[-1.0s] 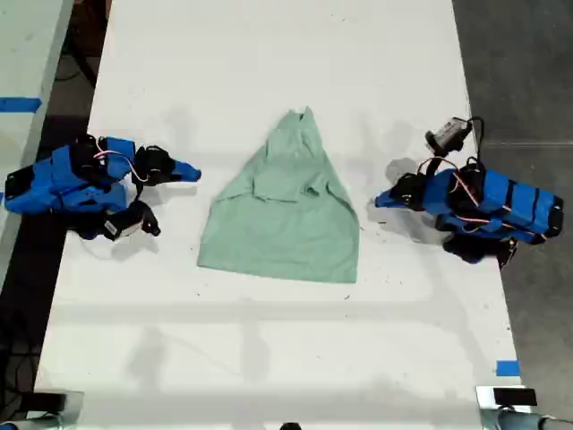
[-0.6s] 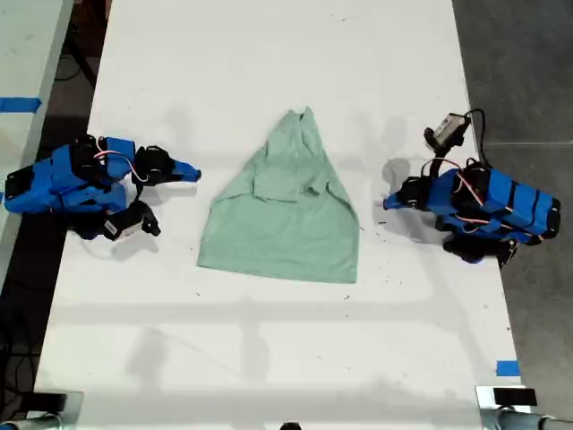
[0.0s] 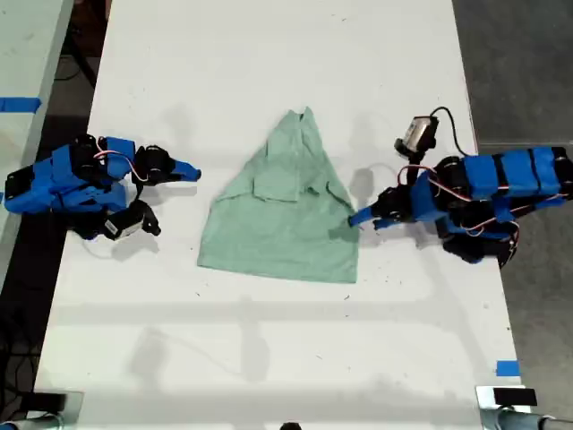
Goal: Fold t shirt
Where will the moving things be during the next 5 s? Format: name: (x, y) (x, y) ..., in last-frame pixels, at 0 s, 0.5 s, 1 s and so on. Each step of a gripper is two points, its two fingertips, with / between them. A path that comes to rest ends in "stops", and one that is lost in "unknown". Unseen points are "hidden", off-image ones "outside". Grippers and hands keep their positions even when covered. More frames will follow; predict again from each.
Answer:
robot's right gripper: (369, 223)/(387, 228) (365, 234)/(382, 238) (360, 236)/(369, 237) (365, 227)/(367, 228) (318, 223)/(320, 223) (311, 222)/(324, 221) (372, 210)/(374, 211) (377, 212)/(379, 213) stops

